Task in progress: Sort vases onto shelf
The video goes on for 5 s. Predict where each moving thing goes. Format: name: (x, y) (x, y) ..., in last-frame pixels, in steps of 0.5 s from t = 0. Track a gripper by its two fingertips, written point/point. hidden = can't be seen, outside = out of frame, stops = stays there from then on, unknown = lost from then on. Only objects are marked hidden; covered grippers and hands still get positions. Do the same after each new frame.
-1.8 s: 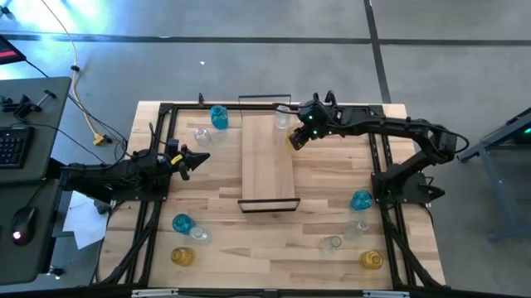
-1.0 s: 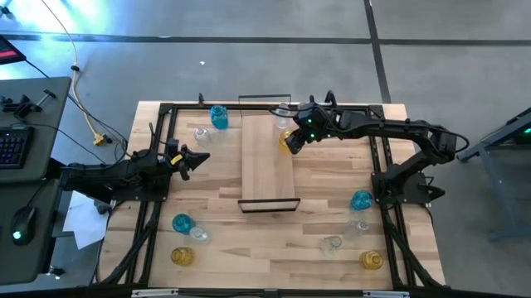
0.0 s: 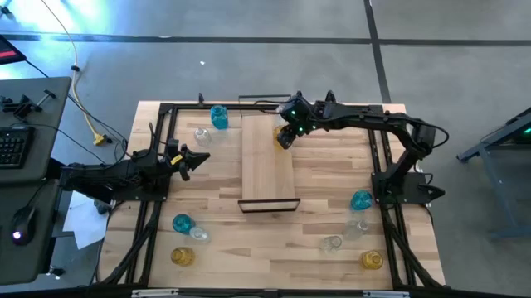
robot's right gripper: (279, 135)/(284, 130) (277, 137)/(282, 131) (279, 135)/(284, 129) (281, 134)/(286, 129) (281, 136)/(288, 128) (279, 134)/(286, 126) (279, 132)/(287, 124) (282, 130)/(291, 121) (300, 125)/(309, 117) (334, 151)/(344, 144) (345, 155)/(356, 148)

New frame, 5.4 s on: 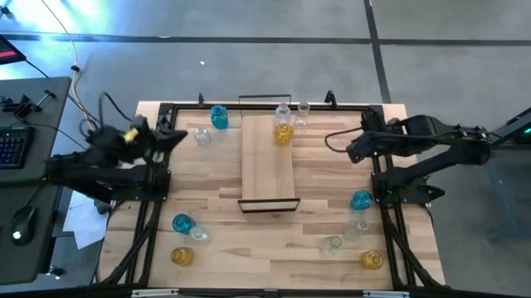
robot's left gripper: (189, 132)/(189, 132) (189, 114)/(189, 114) (187, 82)/(187, 82) (187, 83)/(194, 92) (194, 75)/(202, 91) (210, 80)/(217, 93) (198, 98)/(205, 108) (190, 125)/(198, 134) (192, 130)/(200, 138) (195, 131)/(203, 139) (196, 127)/(206, 132)
robot's right gripper: (352, 141)/(364, 134) (353, 150)/(364, 145) (352, 150)/(363, 146) (351, 149)/(361, 145) (350, 149)/(361, 144) (350, 149)/(361, 144) (351, 148)/(361, 143) (353, 148)/(363, 142) (360, 148)/(371, 143) stops

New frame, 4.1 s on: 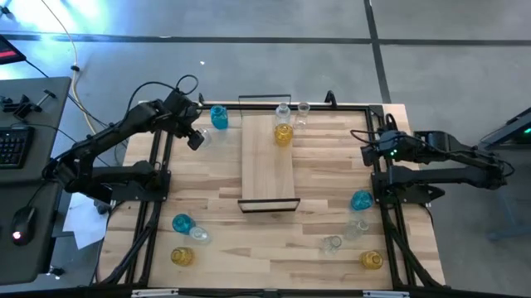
robot's left gripper: (194, 131)/(202, 139) (195, 130)/(203, 138) (195, 126)/(205, 132) (193, 130)/(202, 136) (197, 128)/(206, 134) (197, 130)/(205, 135) (196, 130)/(205, 137) (195, 130)/(204, 137) (197, 131)/(207, 139) (201, 122)/(211, 130) (203, 130)/(212, 138)

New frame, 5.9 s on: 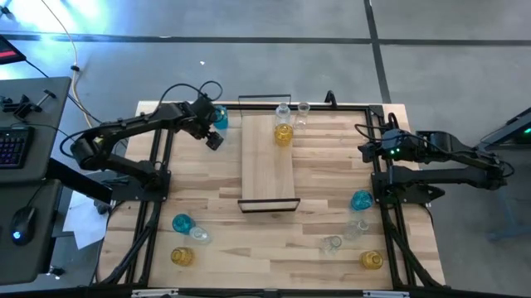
clear glass vase: (215, 140) (215, 140) (215, 140) (216, 138) (227, 135) (241, 131) (252, 127) (256, 126) (258, 125) stops
robot's left gripper: (208, 133)/(217, 141) (209, 135)/(215, 140) (209, 136)/(214, 140) (208, 135)/(214, 138) (221, 124)/(226, 128) (237, 122)/(242, 126) (248, 118)/(252, 123) (251, 116)/(255, 120) (254, 115)/(258, 120) stops

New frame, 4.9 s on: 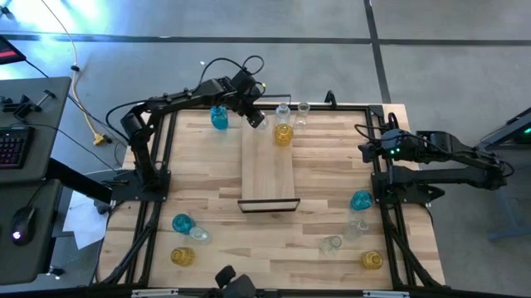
robot's left gripper: (256, 115)/(260, 119) (252, 112)/(256, 117) (253, 112)/(257, 117) (253, 109)/(259, 115) (252, 107)/(256, 114) (245, 119)/(245, 119) (245, 119)/(245, 119) (237, 125)/(237, 125) (241, 132)/(241, 132) (244, 131)/(244, 131) (247, 127)/(247, 127)

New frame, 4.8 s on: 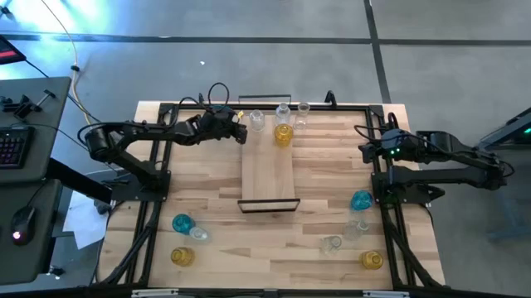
robot's left gripper: (246, 127)/(246, 127) (248, 124)/(248, 124) (251, 118)/(251, 118) (255, 123)/(255, 123) (253, 121)/(253, 121) (253, 120)/(253, 120) (255, 122)/(255, 122) (256, 123)/(256, 123) (257, 123)/(257, 123) (251, 119)/(251, 119) (257, 117)/(257, 117)

